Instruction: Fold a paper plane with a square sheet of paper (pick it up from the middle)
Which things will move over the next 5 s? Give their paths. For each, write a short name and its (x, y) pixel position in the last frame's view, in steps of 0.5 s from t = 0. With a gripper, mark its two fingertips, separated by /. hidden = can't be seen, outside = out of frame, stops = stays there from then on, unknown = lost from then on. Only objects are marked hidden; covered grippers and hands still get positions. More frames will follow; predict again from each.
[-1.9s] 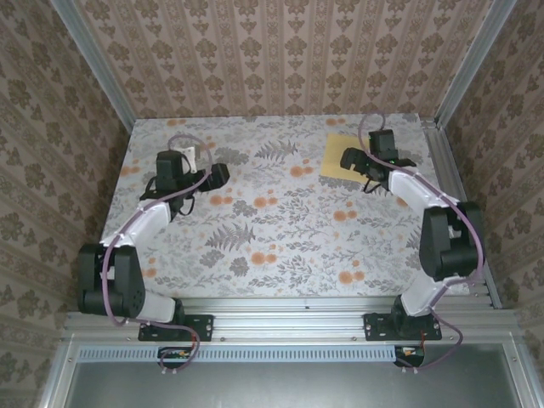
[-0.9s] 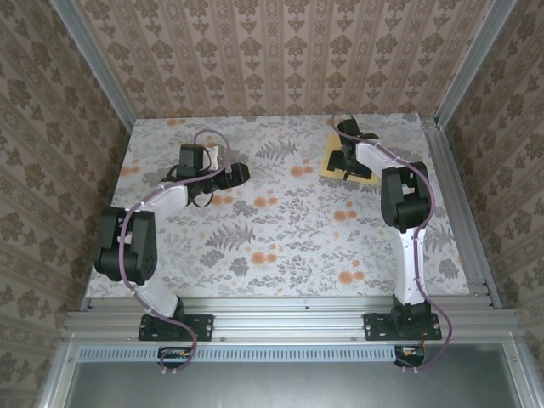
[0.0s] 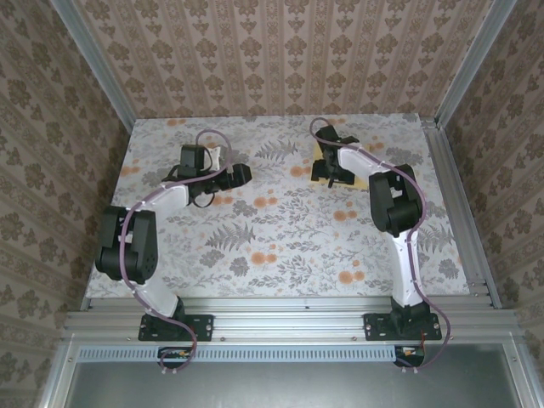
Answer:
yellow square paper sheet: (342, 165) (319, 190) (301, 216) (295, 227) (293, 232) stops
robot's left gripper: (230, 181)/(250, 175) (229, 191)/(249, 185) (225, 205)/(246, 199) (223, 217)/(244, 211) (222, 220)/(243, 213) (222, 222)/(243, 215) (222, 222)/(243, 215) (223, 223)/(244, 217) (224, 226)/(246, 220) stops
robot's right gripper: (319, 179)/(343, 182) (299, 210)/(324, 210) (281, 238)/(307, 239) (277, 249)/(305, 250) (280, 227)/(309, 229) (281, 231)/(308, 231) (281, 233)/(306, 232) (282, 232)/(303, 232) (284, 231)/(300, 231) (284, 230)/(304, 229) (282, 233)/(308, 235)

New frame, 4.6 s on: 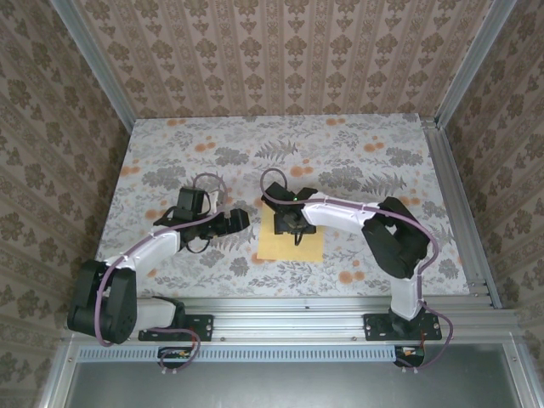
yellow square paper sheet: (292, 232) (292, 232) (287, 229) (286, 227) (288, 227) (288, 226) (286, 226) (286, 227) (281, 221) (269, 217) (279, 232)
robot's left gripper: (226, 228)/(247, 221) (227, 229)/(248, 222) (226, 230)/(248, 224) (226, 230)/(248, 224) (226, 230)/(248, 224) (226, 231)/(248, 225) (226, 231)/(248, 225) (226, 229)/(248, 224) (225, 230)/(247, 224) (222, 221)/(244, 215) (243, 224)/(261, 220)
robot's right gripper: (284, 227)/(305, 227) (282, 235)/(308, 237) (278, 232)/(303, 235) (280, 231)/(300, 233) (278, 226)/(303, 227) (275, 224)/(300, 226) (275, 224)/(296, 225) (280, 225)/(292, 225) (278, 216)/(283, 216) (269, 213)/(273, 214) (282, 228)/(287, 230)

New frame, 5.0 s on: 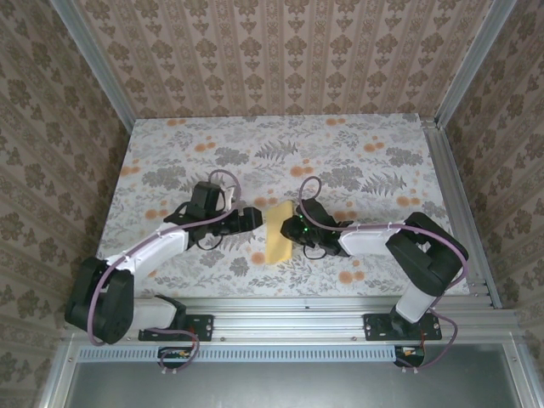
robot's left gripper: (243, 224)/(261, 220) (262, 232)/(273, 229) (273, 236)/(277, 235) (275, 239)/(278, 238) (275, 238)/(278, 238) (275, 238)/(279, 238) (272, 233)/(279, 232) (268, 233)/(277, 232) stops
robot's right gripper: (283, 229)/(287, 231) (287, 232)/(293, 235) (288, 231)/(294, 234) (288, 229)/(296, 234) (287, 218)/(302, 220) (289, 228)/(305, 227) stops

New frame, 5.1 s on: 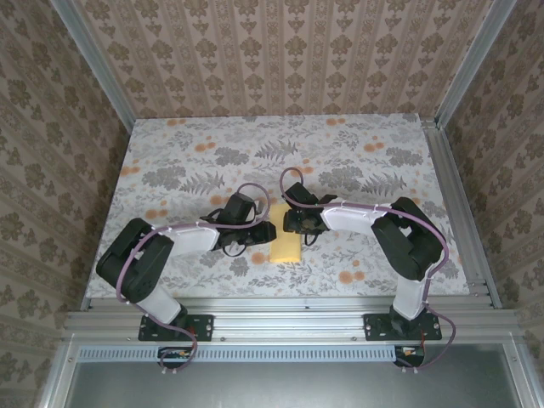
robot's left gripper: (266, 236)/(274, 234) (267, 237)/(275, 235) (268, 237)/(275, 235) (268, 237)/(275, 235) (269, 236)/(276, 235) (271, 235)/(277, 234) (274, 236)/(276, 236) (274, 237)/(276, 237) (276, 236)/(279, 236) stops

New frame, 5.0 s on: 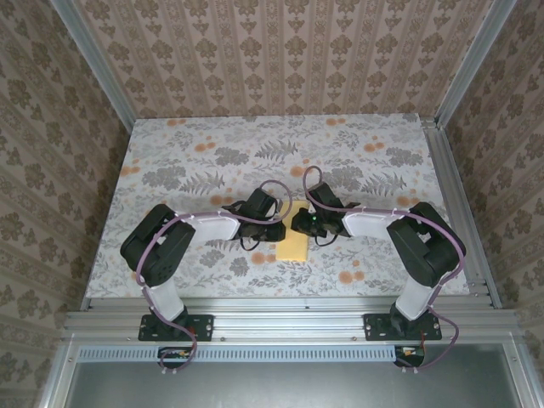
robot's right gripper: (293, 226)/(297, 228) (295, 229)/(299, 230) (295, 230)/(299, 231) (297, 228)/(300, 229) (306, 225)/(309, 226) (303, 221)/(305, 222) (310, 217)/(312, 218) (305, 215)/(307, 216) (306, 213)/(309, 213) (315, 207)/(317, 208) (307, 203)/(309, 204)

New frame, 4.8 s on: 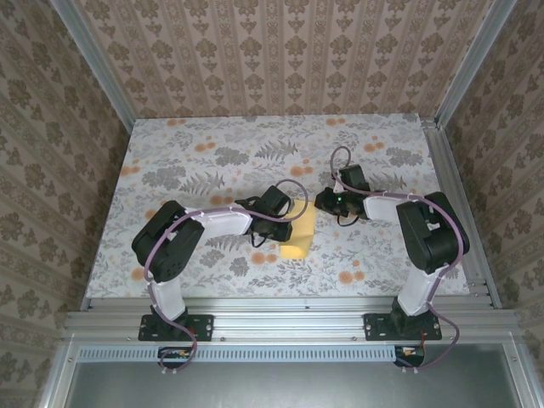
robot's right gripper: (315, 203)/(317, 205) (304, 205)/(306, 206) (307, 204)/(310, 205) (316, 203)/(318, 204) (304, 230)/(306, 231) (305, 237)/(307, 238) (309, 241)/(312, 242) (299, 241)/(301, 242) (301, 250)/(304, 251) (305, 252)/(307, 253) (293, 252)/(295, 253)

